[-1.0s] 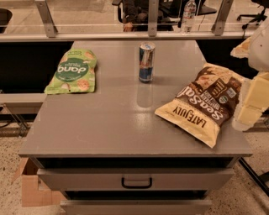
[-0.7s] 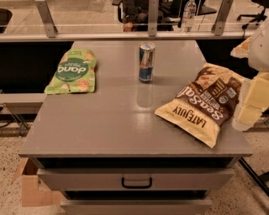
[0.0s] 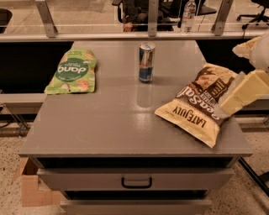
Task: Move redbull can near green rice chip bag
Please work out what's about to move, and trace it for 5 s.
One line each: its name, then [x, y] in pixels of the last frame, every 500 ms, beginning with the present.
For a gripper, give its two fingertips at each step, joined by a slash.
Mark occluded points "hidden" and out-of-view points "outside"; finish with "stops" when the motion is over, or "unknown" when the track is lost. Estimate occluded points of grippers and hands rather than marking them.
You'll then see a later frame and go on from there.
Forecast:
red bull can: [146, 62] [146, 62] [146, 62] [146, 62] [146, 62] [146, 62] [146, 62] [146, 62] [146, 62] [137, 59] [128, 57]
robot gripper: [217, 113]/[234, 50] [210, 98]/[236, 43] [203, 84]/[239, 36] [201, 80]/[232, 32] [199, 77]/[225, 28] [180, 81]/[207, 32] [158, 84]/[185, 36] [142, 83]/[170, 40] [135, 78]/[168, 44] [128, 72]/[153, 45] [120, 66]/[138, 47]

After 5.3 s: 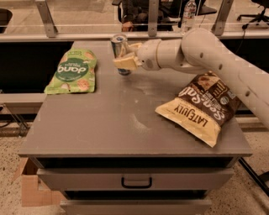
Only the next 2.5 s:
red bull can: [122, 55] [108, 56] [98, 60] stops
robot gripper: [115, 63]/[127, 48] [102, 64]/[114, 49] [90, 67]/[103, 52] [89, 68]/[102, 53] [92, 72]/[109, 50] [95, 76]/[116, 46]

